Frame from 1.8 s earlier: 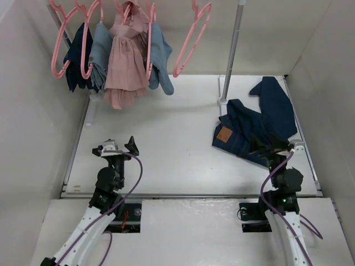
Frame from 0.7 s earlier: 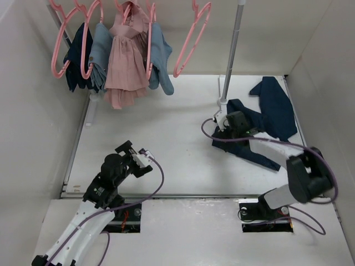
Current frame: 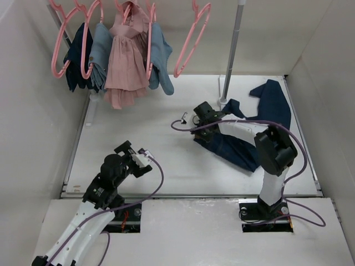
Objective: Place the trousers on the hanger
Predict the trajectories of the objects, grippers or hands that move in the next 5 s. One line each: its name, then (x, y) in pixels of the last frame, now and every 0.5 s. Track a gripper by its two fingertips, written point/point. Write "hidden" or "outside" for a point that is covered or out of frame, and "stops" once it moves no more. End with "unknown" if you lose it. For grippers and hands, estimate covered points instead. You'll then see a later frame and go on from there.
dark blue denim trousers: (248, 127) (175, 126) (180, 146) (180, 146) (180, 146) (176, 142) (174, 137) (188, 126) (206, 142) (205, 142) (195, 145)
robot's left gripper: (131, 144)/(145, 160) (121, 139)/(141, 149) (127, 137)/(145, 150) (133, 145)/(145, 162) (142, 154)/(143, 155) (145, 152)/(146, 153) (125, 126)/(126, 127) (143, 115)/(155, 138) (145, 152)/(150, 169) (143, 158)/(144, 174) (115, 167)/(115, 168)
robot's right gripper: (202, 140)/(203, 140) (191, 102)/(191, 100) (256, 112)/(275, 118) (214, 135)/(231, 132) (223, 152)/(235, 166) (223, 161)/(226, 168) (212, 118)/(212, 118) (275, 105)/(275, 105) (281, 108)/(281, 108) (279, 110)/(279, 110) (285, 121)/(285, 121)

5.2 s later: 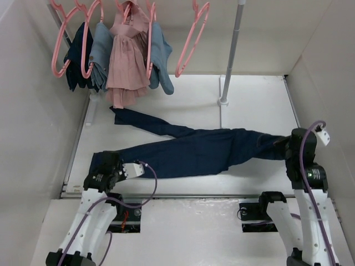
dark blue denim trousers: (189, 149) (192, 155) (192, 155) (193, 155) (194, 155) (193, 154) (191, 154) (191, 153) (190, 153) (185, 155) (186, 155)
robot's left gripper: (111, 172)/(111, 173) (105, 165)/(112, 180) (125, 132)/(136, 150) (143, 116)/(150, 133) (151, 122)/(152, 123) (151, 107)/(152, 108) (151, 121)/(152, 122) (151, 126)/(151, 127) (147, 123)/(148, 124) (138, 116)/(138, 117) (142, 125)/(143, 125)
robot's right gripper: (280, 138)/(280, 138) (283, 144)/(290, 165) (275, 120)/(292, 132) (261, 132)/(278, 139) (265, 141)/(265, 141) (254, 118)/(270, 125) (269, 122)/(284, 133) (276, 142)/(288, 157) (276, 137)/(276, 137) (277, 116)/(288, 125) (268, 136)/(277, 150)

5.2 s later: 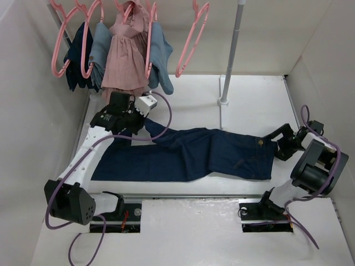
dark blue denim trousers: (186, 156) (186, 155) (187, 154) (187, 154) (187, 155) (187, 156) (192, 146) (199, 138) (206, 139) (214, 141) (214, 142)
robot's left gripper: (142, 125)/(143, 126) (142, 125)/(143, 126) (142, 122)/(143, 123) (139, 141)/(140, 142) (139, 142)/(140, 143) (137, 141)/(138, 142) (127, 121)/(128, 121) (124, 125)/(125, 126) (126, 125)/(128, 126) (119, 130)/(126, 136) (112, 149)/(117, 154)
robot's right gripper: (263, 138)/(271, 153) (270, 139)/(270, 139) (272, 109)/(272, 109) (255, 139)/(262, 147) (274, 112)/(288, 124) (250, 120)/(258, 126) (262, 109)/(262, 109) (269, 89)/(269, 89) (283, 88)/(283, 88) (289, 86)/(289, 86) (289, 85)/(289, 85)

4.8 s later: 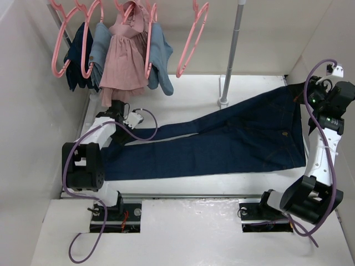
dark blue denim trousers: (214, 142) (212, 140) (210, 141) (211, 142) (210, 137) (201, 148) (202, 150) (202, 150) (202, 150) (201, 150) (198, 149)
robot's left gripper: (116, 138)/(123, 145) (105, 138)/(106, 139) (92, 133)/(93, 134) (94, 157)/(95, 158) (92, 133)/(93, 134) (103, 175)/(103, 176) (96, 168)/(107, 183) (100, 160)/(110, 172) (102, 157)/(110, 168) (101, 155)/(109, 171) (96, 150)/(106, 160)
robot's right gripper: (289, 85)/(289, 85) (289, 85)/(289, 85) (290, 86)/(290, 86) (290, 103)/(290, 103) (295, 83)/(295, 83) (294, 117)/(294, 117) (307, 112)/(309, 119) (281, 107)/(291, 116) (254, 123)/(270, 128) (260, 121)/(278, 128) (278, 126)/(294, 138)

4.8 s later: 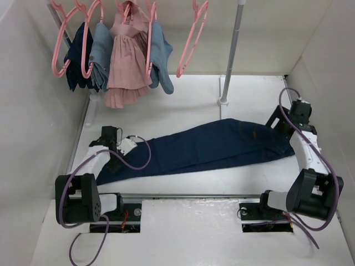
dark blue denim trousers: (201, 150) (193, 147) (191, 146) (191, 146) (191, 146) (191, 146) (191, 146) (191, 146) (191, 146) (191, 146) (195, 145)
robot's left gripper: (103, 158)/(111, 169) (84, 141)/(95, 149) (98, 140)/(106, 152) (90, 157)/(96, 169) (90, 169)/(93, 174) (91, 166)/(91, 167) (90, 161)/(91, 162) (91, 161)/(92, 162) (91, 161)/(92, 162) (91, 163)/(93, 164) (88, 165)/(95, 175)
robot's right gripper: (270, 124)/(287, 134) (272, 131)/(287, 143) (269, 139)/(276, 154) (277, 133)/(285, 150) (266, 145)/(274, 161) (273, 135)/(281, 150) (271, 134)/(279, 148) (275, 132)/(283, 146) (273, 138)/(279, 151) (276, 141)/(276, 141) (283, 127)/(283, 127)

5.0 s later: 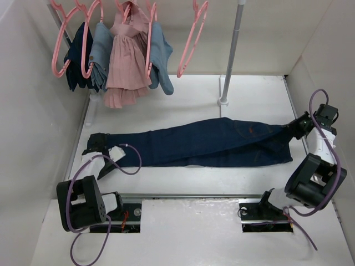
dark blue denim trousers: (195, 145) (196, 145) (197, 145) (197, 145) (202, 140) (199, 140) (197, 145) stops
robot's left gripper: (88, 165)/(95, 175) (92, 162)/(93, 163) (92, 167)/(94, 170) (92, 169)/(93, 170) (87, 153)/(88, 153) (85, 140)/(86, 141) (88, 145)/(89, 146) (91, 161)/(92, 161) (85, 157)/(96, 167) (84, 155)/(95, 165) (87, 155)/(98, 164)
robot's right gripper: (283, 127)/(283, 127) (282, 125)/(282, 125) (286, 120)/(286, 120) (286, 120)/(286, 120) (287, 109)/(287, 109) (269, 98)/(269, 98) (292, 117)/(292, 117) (285, 152)/(285, 152) (283, 146)/(291, 163) (281, 148)/(289, 165) (286, 150)/(286, 150)

